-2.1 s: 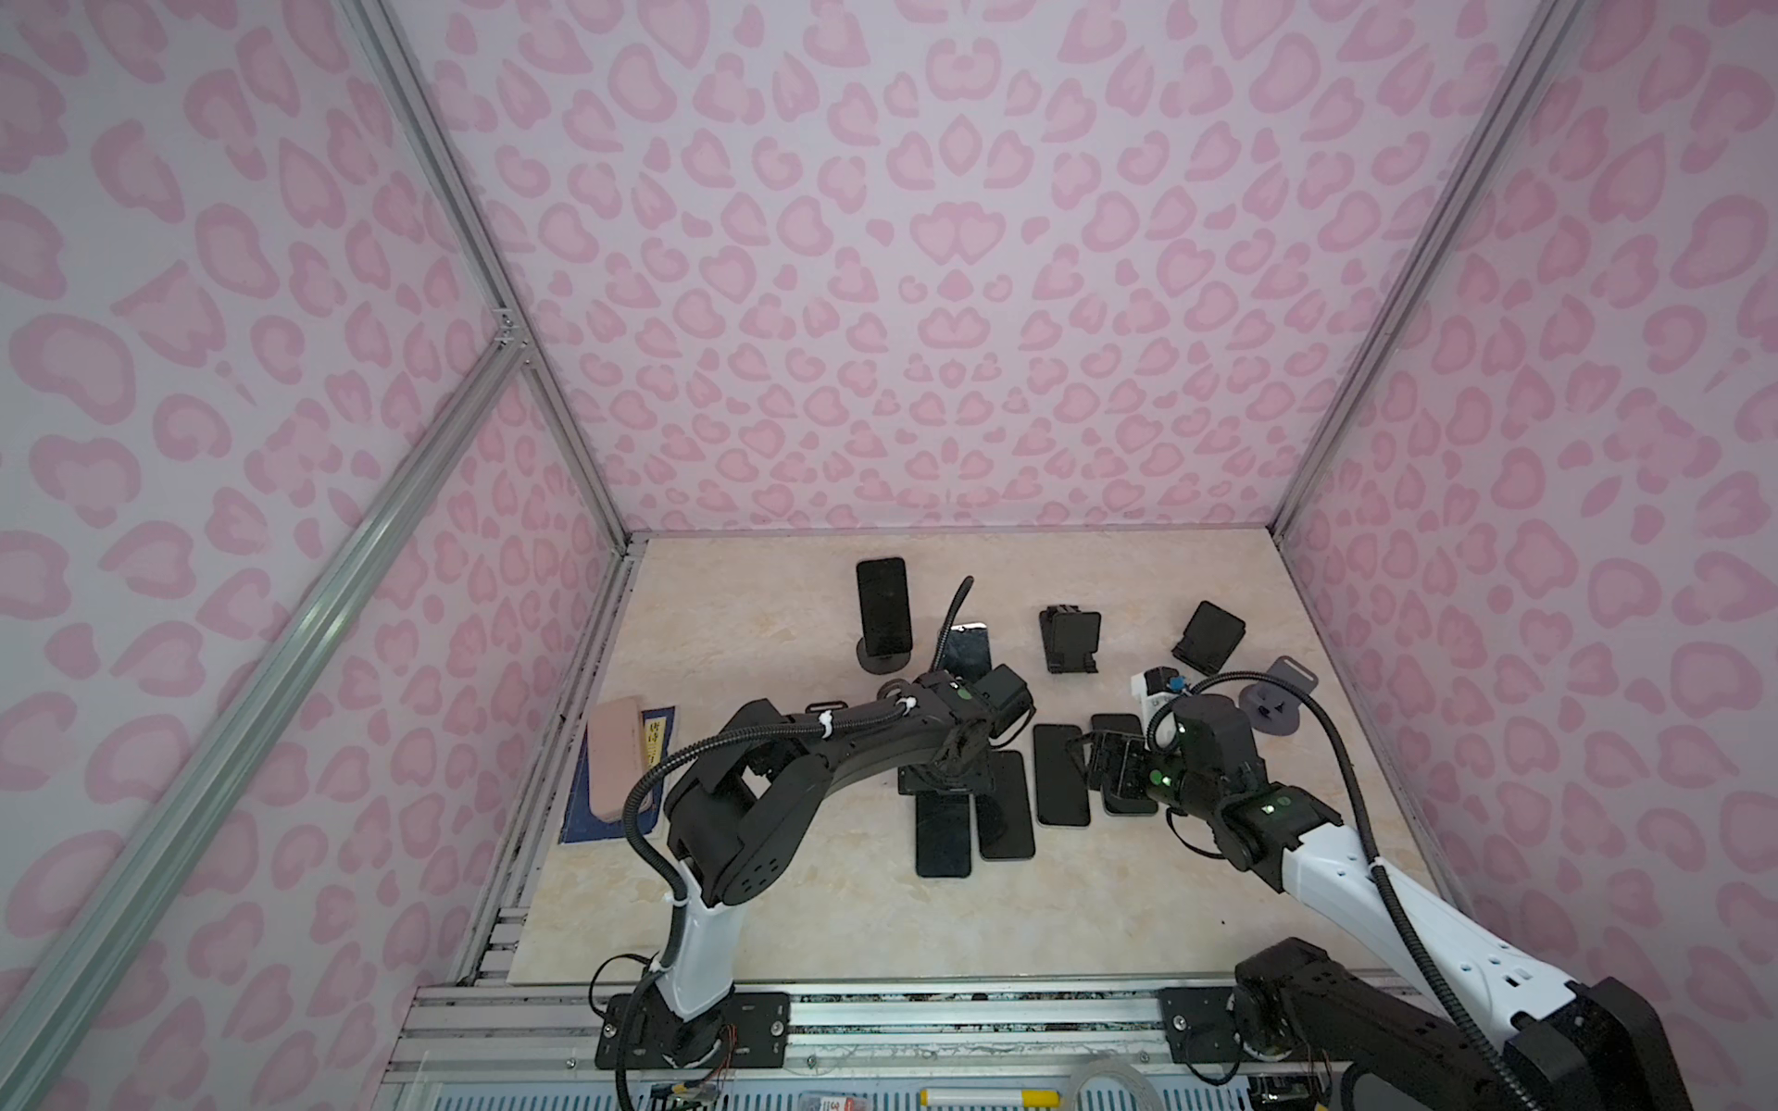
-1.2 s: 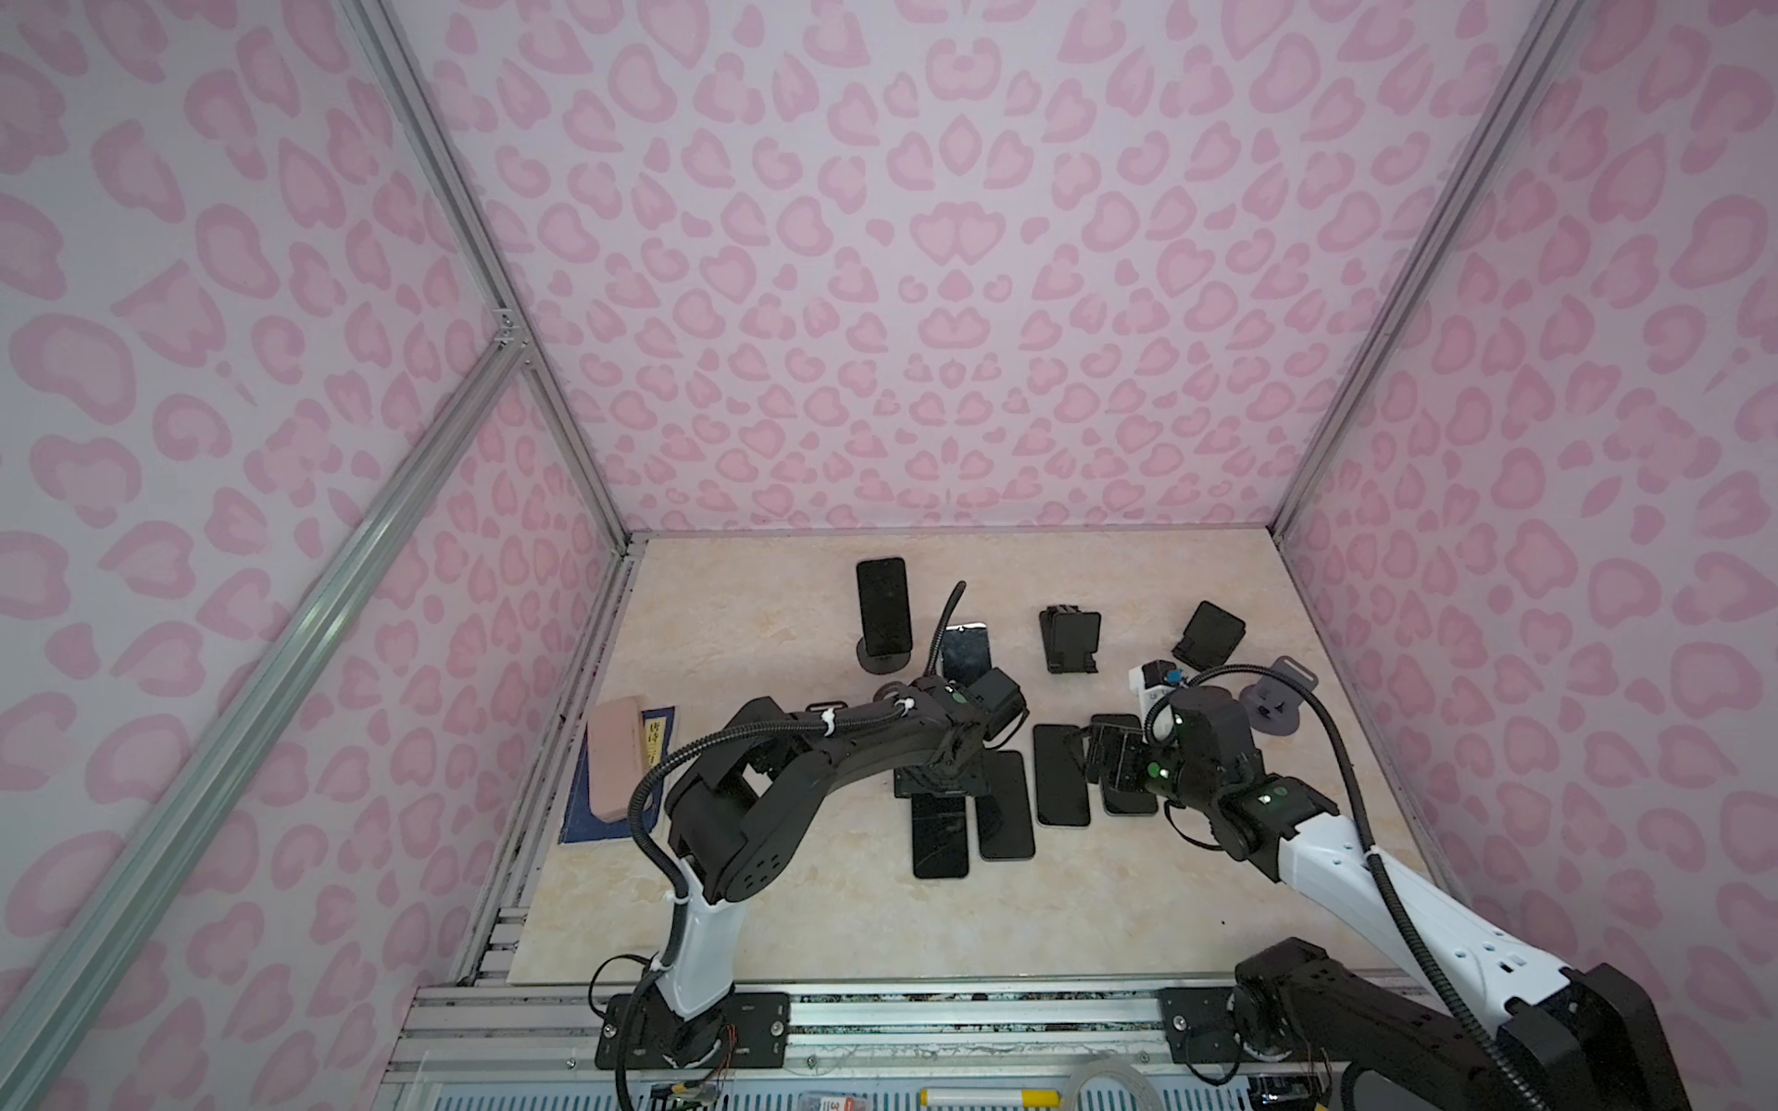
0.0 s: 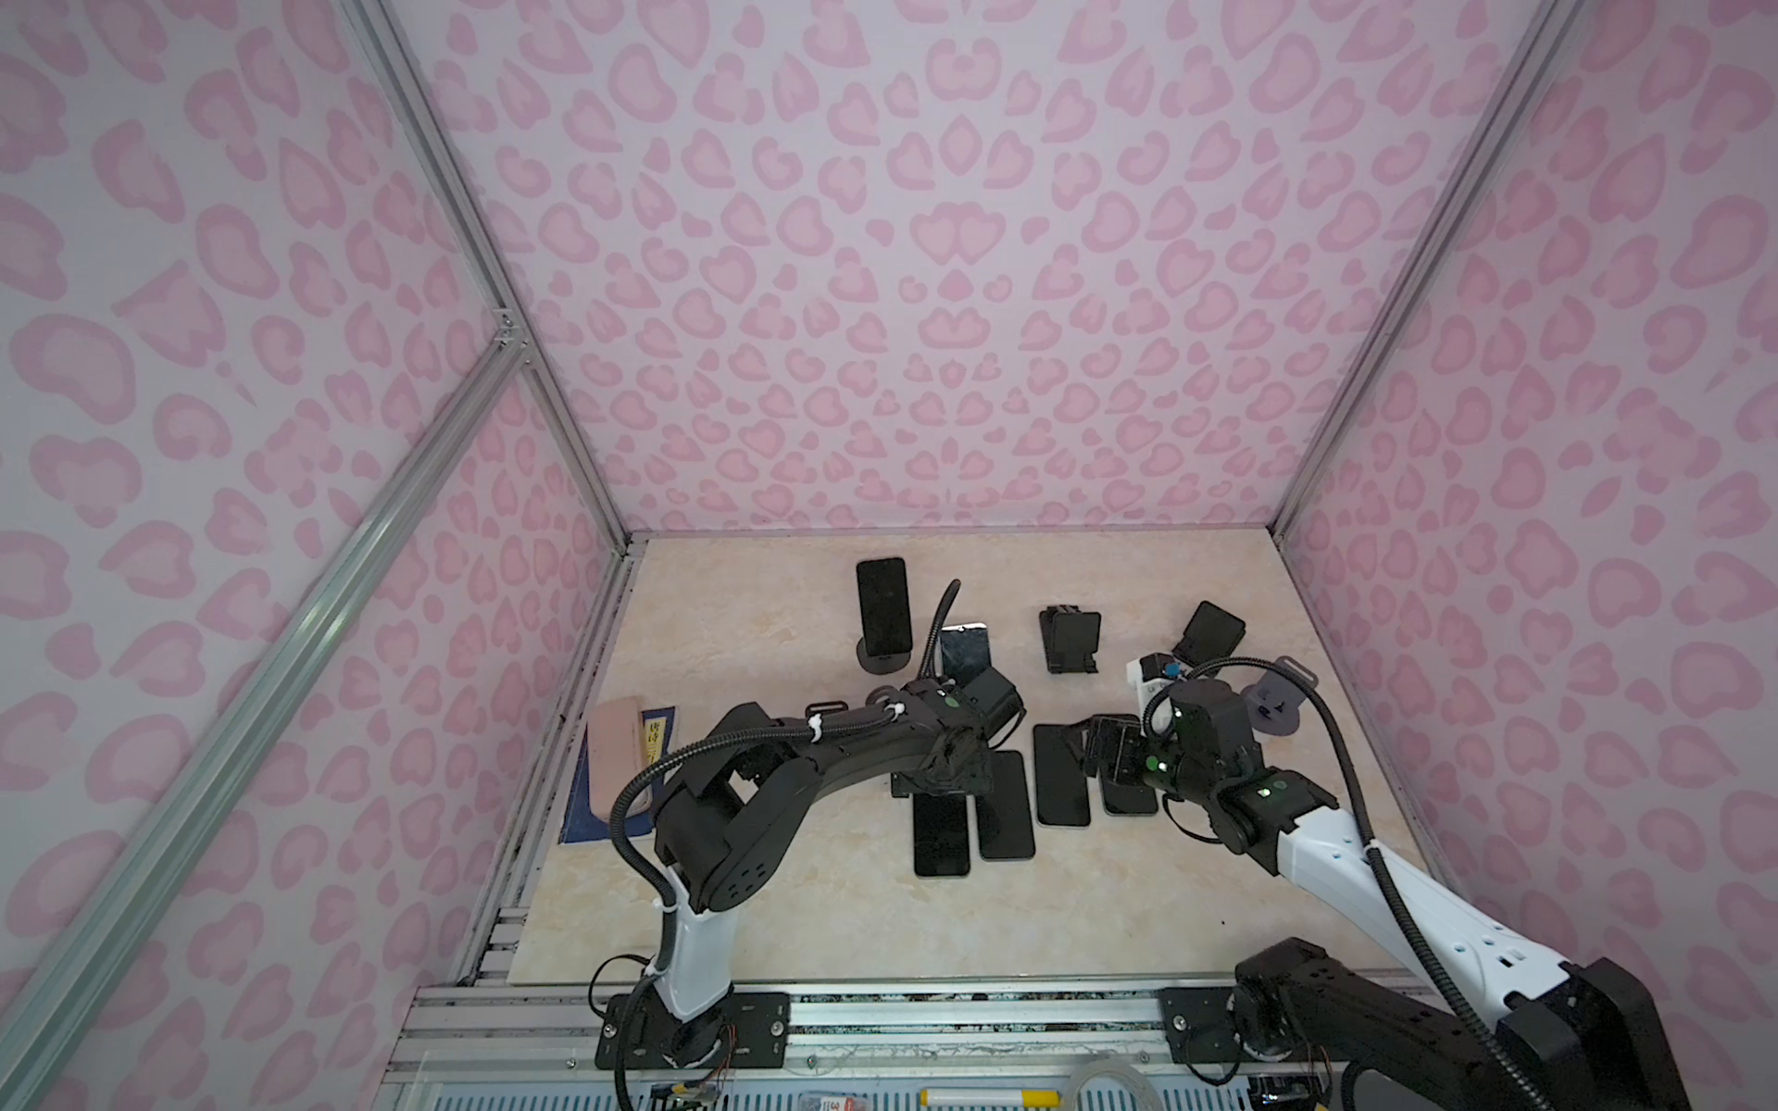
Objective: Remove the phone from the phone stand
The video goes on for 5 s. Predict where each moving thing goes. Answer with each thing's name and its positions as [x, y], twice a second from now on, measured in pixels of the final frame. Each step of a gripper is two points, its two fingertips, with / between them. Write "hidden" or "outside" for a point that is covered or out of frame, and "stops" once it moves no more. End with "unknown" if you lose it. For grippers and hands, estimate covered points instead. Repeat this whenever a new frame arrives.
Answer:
robot's left gripper: [913, 781]/[971, 779] [919, 741]/[986, 744] [825, 741]/[898, 727] [768, 791]/[840, 760] [751, 816]/[816, 780] [749, 816]/[813, 779] [752, 815]/[815, 779] [758, 811]/[823, 778] [757, 810]/[822, 778] [752, 801]/[818, 771] [738, 806]/[806, 776]
robot's right gripper: [1061, 733]/[1113, 740] [1062, 725]/[1118, 731] [1028, 707]/[1088, 707] [972, 685]/[1035, 679] [941, 640]/[1004, 633] [932, 637]/[995, 627] [931, 639]/[990, 631] [934, 647]/[984, 641] [931, 650]/[976, 642] [939, 636]/[986, 629] [951, 640]/[1002, 637]

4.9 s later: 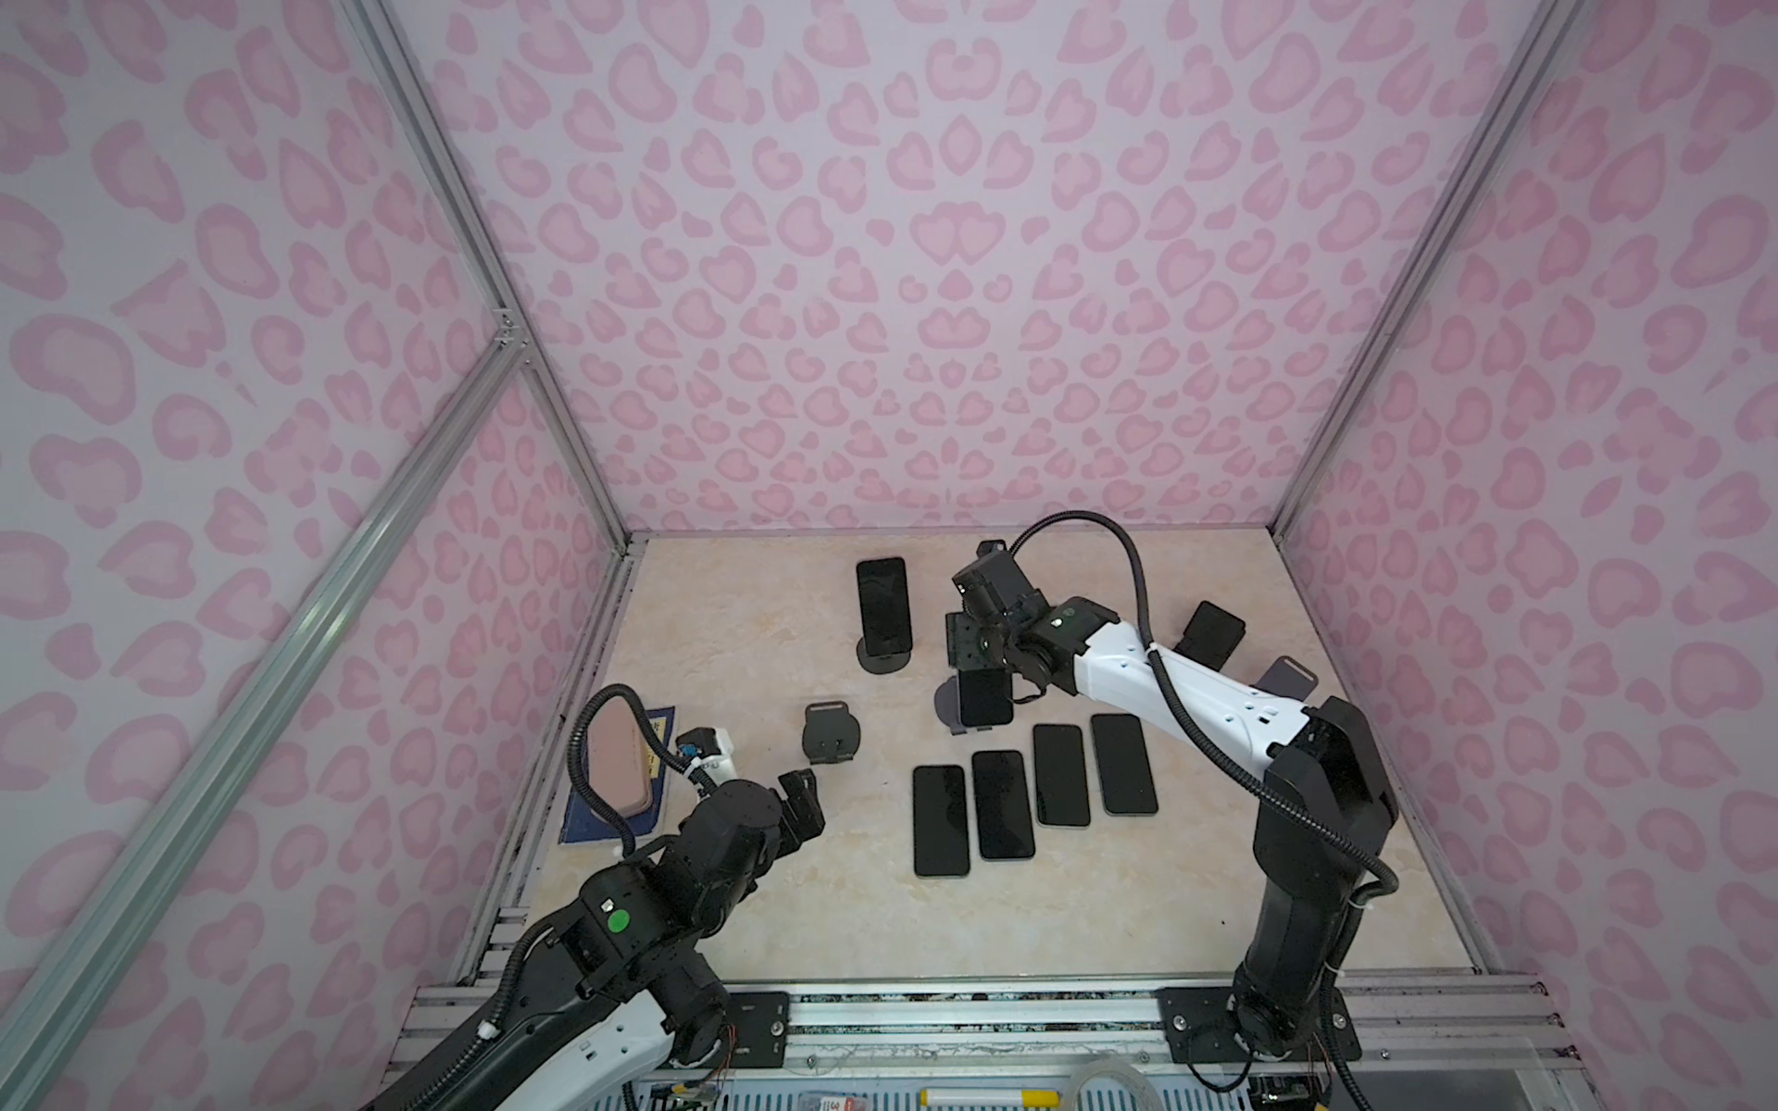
black smartphone: [981, 672] [970, 703] [925, 736] [888, 779] [882, 806] [875, 833] stops
robot's left gripper: [744, 803]/[812, 774] [716, 815]/[780, 780] [712, 812]/[778, 777] [704, 816]/[768, 778] [701, 819]/[764, 780] [707, 821]/[770, 782] [713, 825]/[774, 785] stops
robot's right gripper: [951, 636]/[1001, 632] [939, 664]/[991, 660] [890, 697]/[942, 690] [858, 733]/[912, 727] [853, 765]/[906, 763] [849, 790]/[901, 791] stops

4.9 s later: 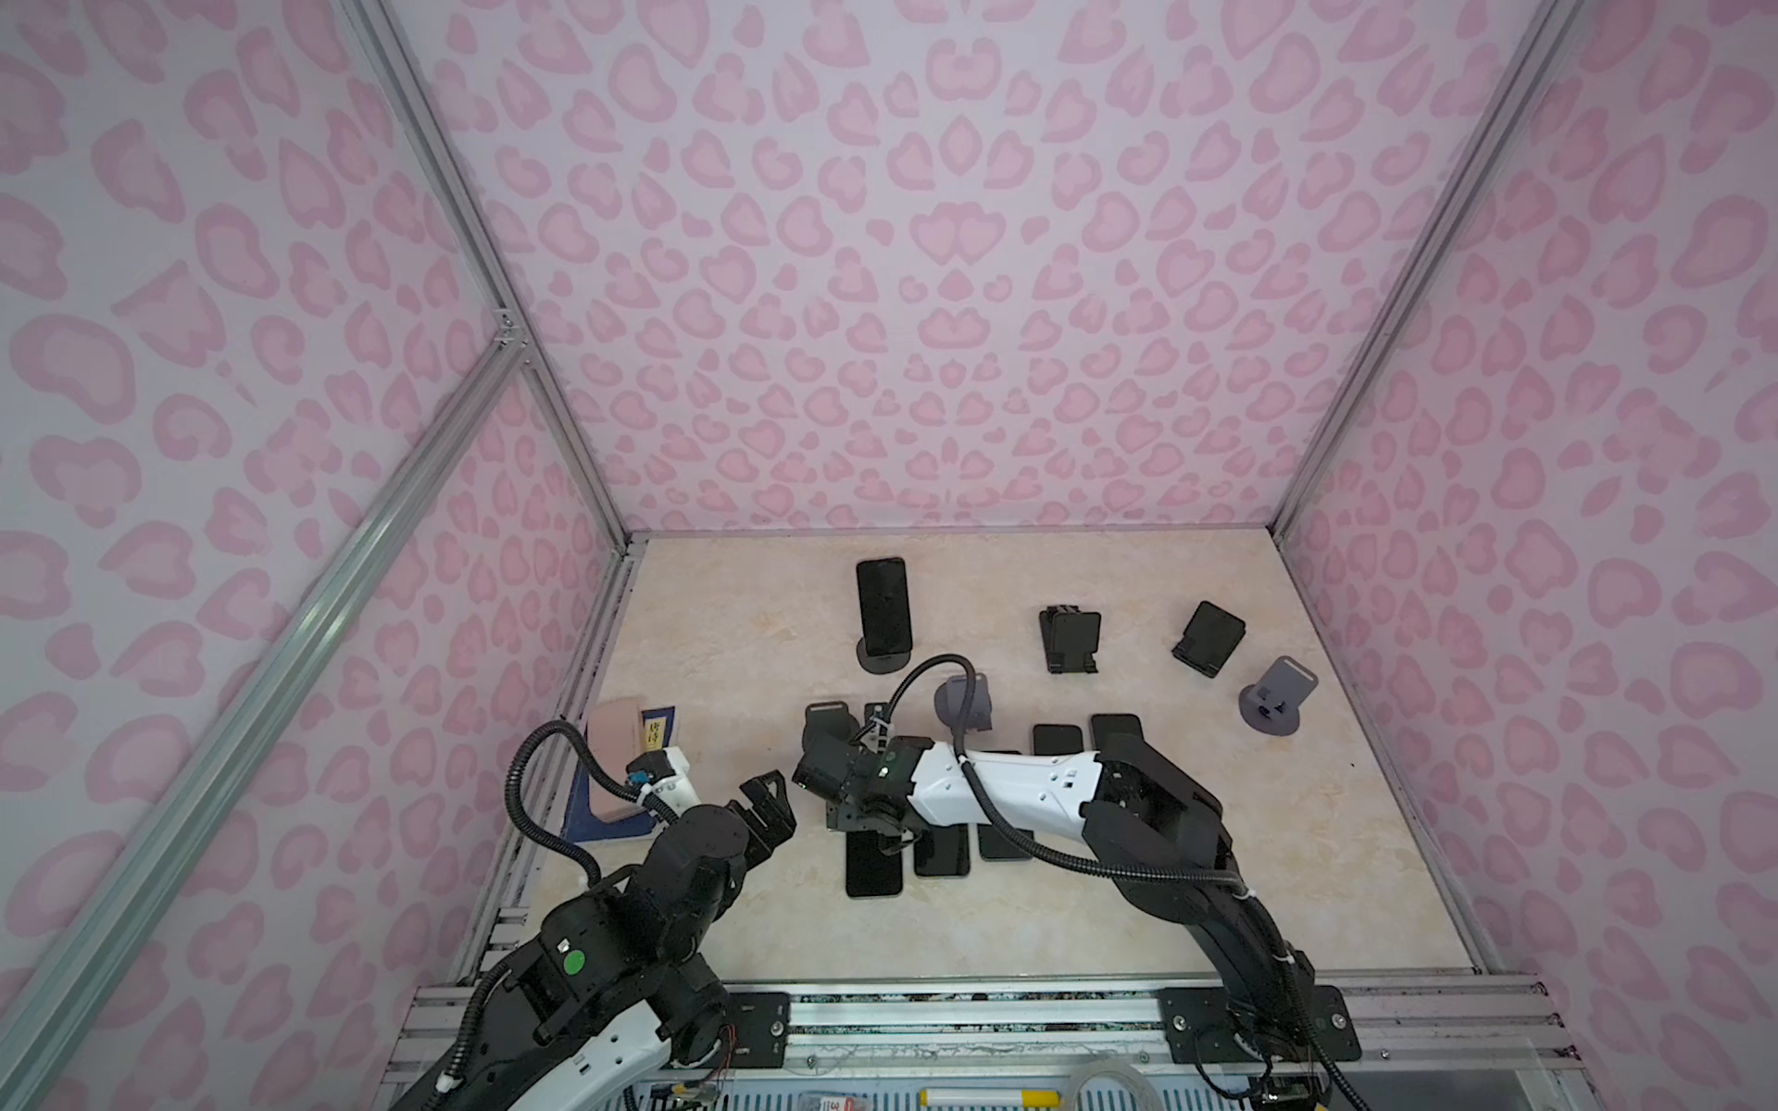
robot's left gripper: [718, 815]/[781, 775] [723, 811]/[788, 771] [758, 785]/[828, 748] [796, 767]/[869, 736] [770, 754]/[847, 728] [740, 785]/[814, 753] [722, 801]/[794, 767] stops
robot's right gripper: [844, 801]/[905, 798] [848, 752]/[915, 738] [940, 691]/[1007, 675] [996, 688]/[1064, 680] [969, 676]/[1038, 667] [891, 633]/[958, 624] [864, 597]/[927, 586] [854, 583]/[917, 574] [850, 584]/[912, 576] stops

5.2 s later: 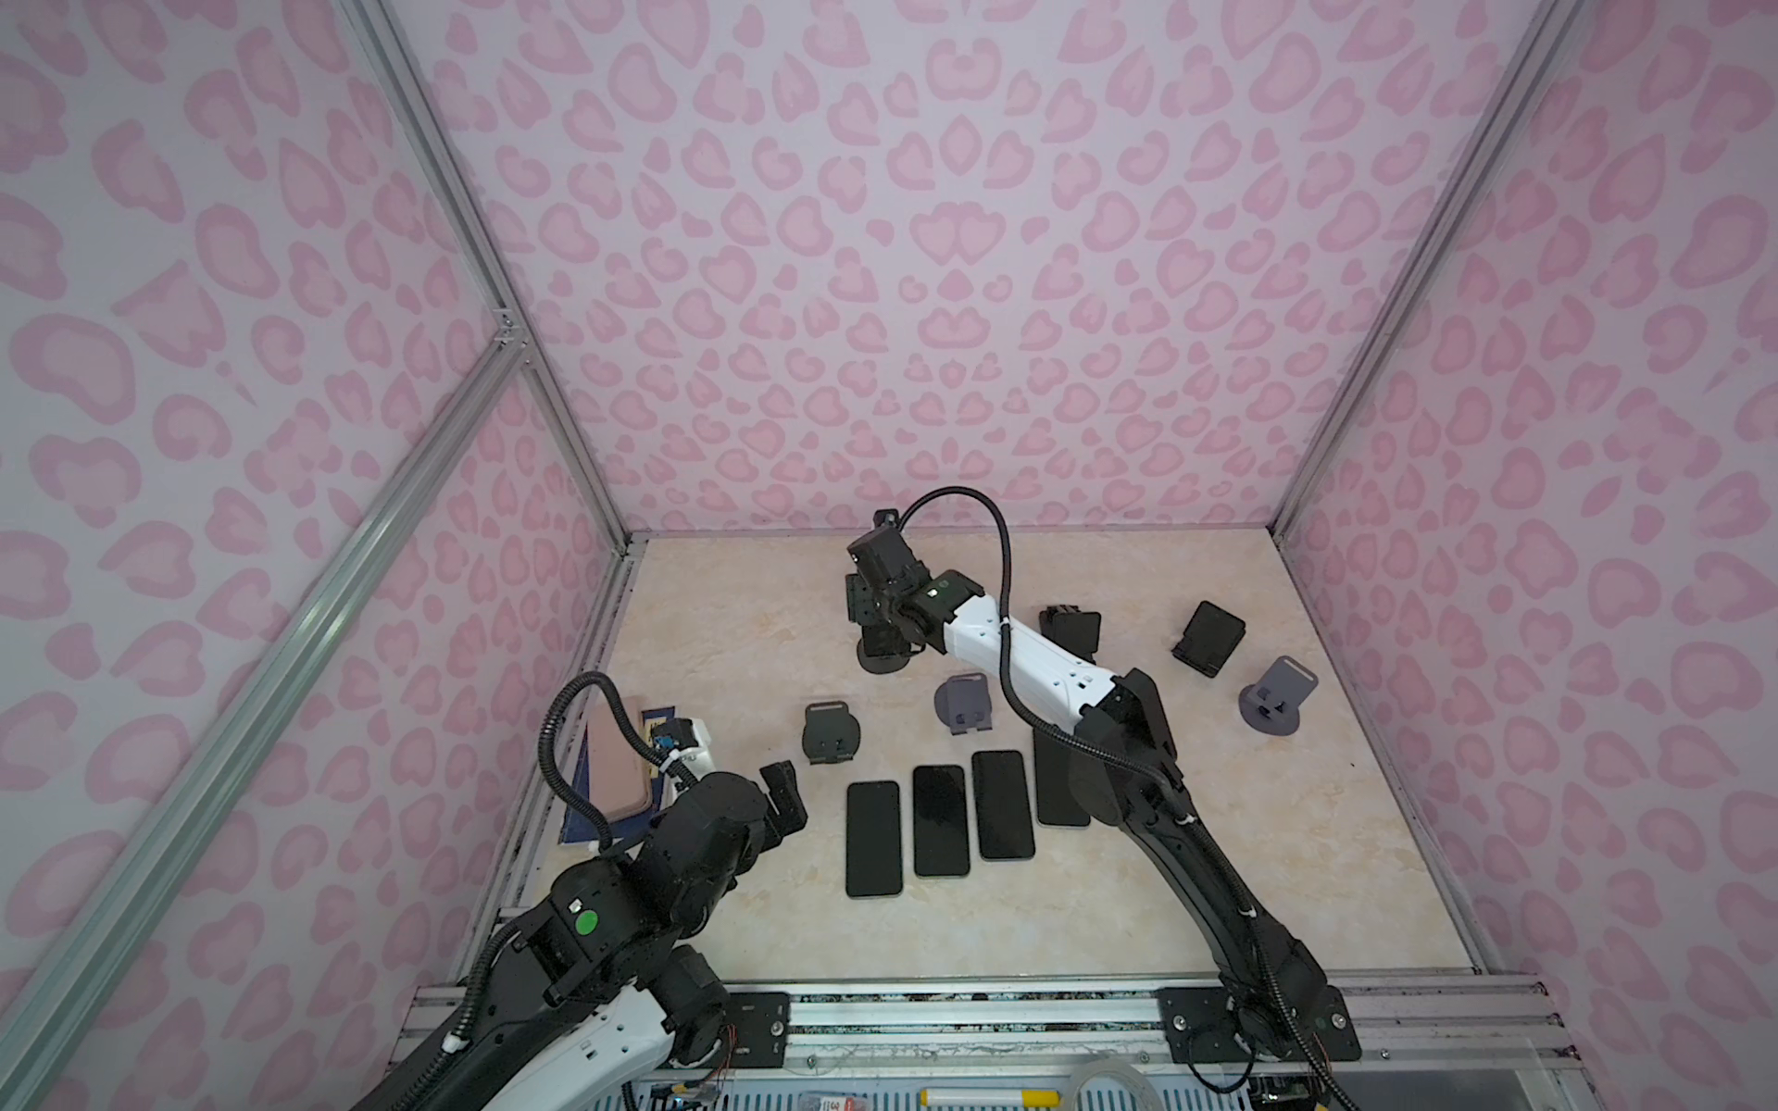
black smartphone: [881, 608] [944, 625] [1007, 642] [1070, 658] [1178, 714] [1207, 731] [1197, 750] [1195, 759] stops
robot's left gripper: [716, 797]/[792, 766] [714, 796]/[790, 766] [721, 788]/[797, 759] [765, 762]/[840, 738] [826, 730]/[898, 714] [837, 720]/[909, 710] [838, 720]/[910, 713] [834, 722]/[906, 715] [828, 721]/[901, 713] [829, 725]/[902, 717] [818, 731]/[891, 723]
robot's right gripper: [854, 590]/[900, 585] [854, 583]/[901, 576] [888, 579]/[938, 570] [1041, 634]/[1096, 626] [1164, 690]/[1221, 693] [1181, 703]/[1236, 701] [1169, 724]/[1221, 719] [1164, 744]/[1214, 739] [1156, 753]/[1207, 748] stops

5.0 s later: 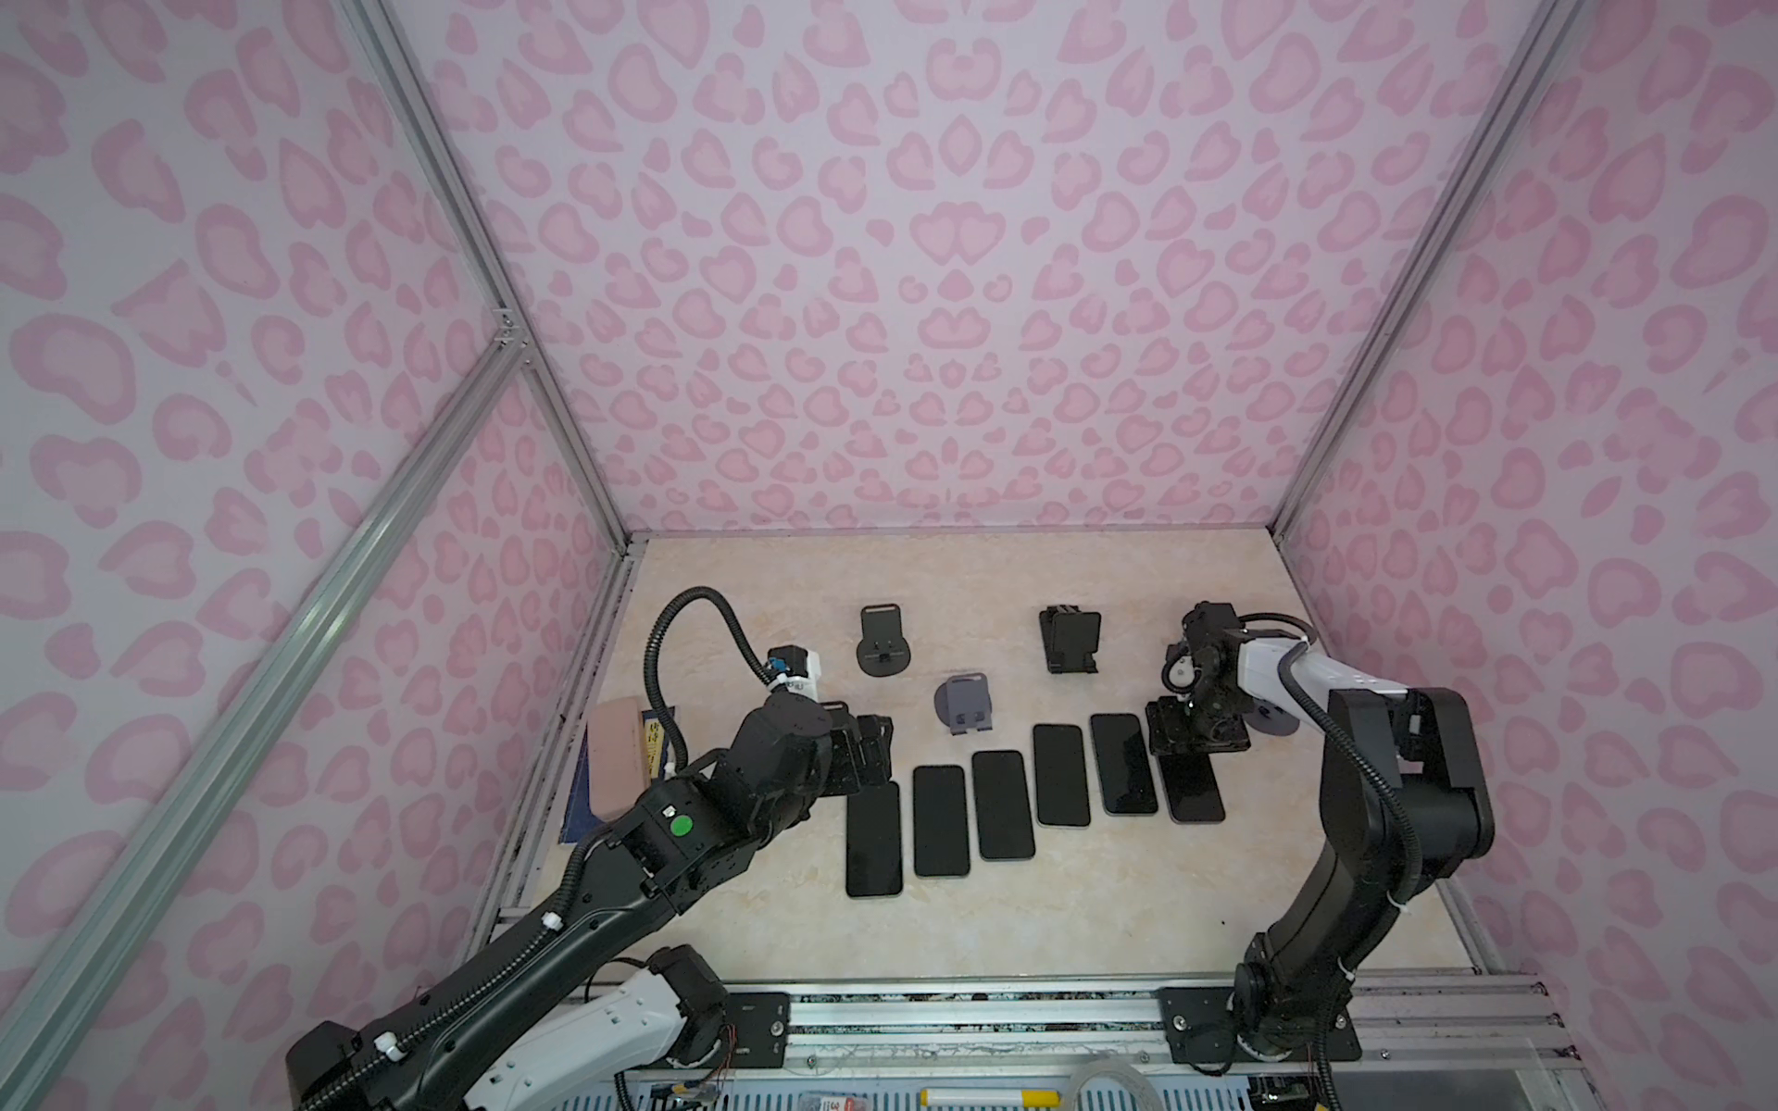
robot's left gripper: [818, 731]/[891, 723] [808, 732]/[881, 723] [771, 688]/[845, 688] [704, 718]/[789, 709] [664, 727]/[746, 707] [653, 710]/[726, 690] [661, 666]/[732, 652] [672, 673]/[741, 662] [674, 673]/[743, 662] [674, 673]/[743, 662] [684, 644]/[752, 636]
robot's right gripper: [1152, 752]/[1203, 750] [1147, 743]/[1201, 743] [1143, 664]/[1204, 663] [1139, 645]/[1217, 645] [1153, 660]/[1229, 656] [1155, 683]/[1226, 673] [1164, 695]/[1235, 698] [1183, 671]/[1255, 683] stops

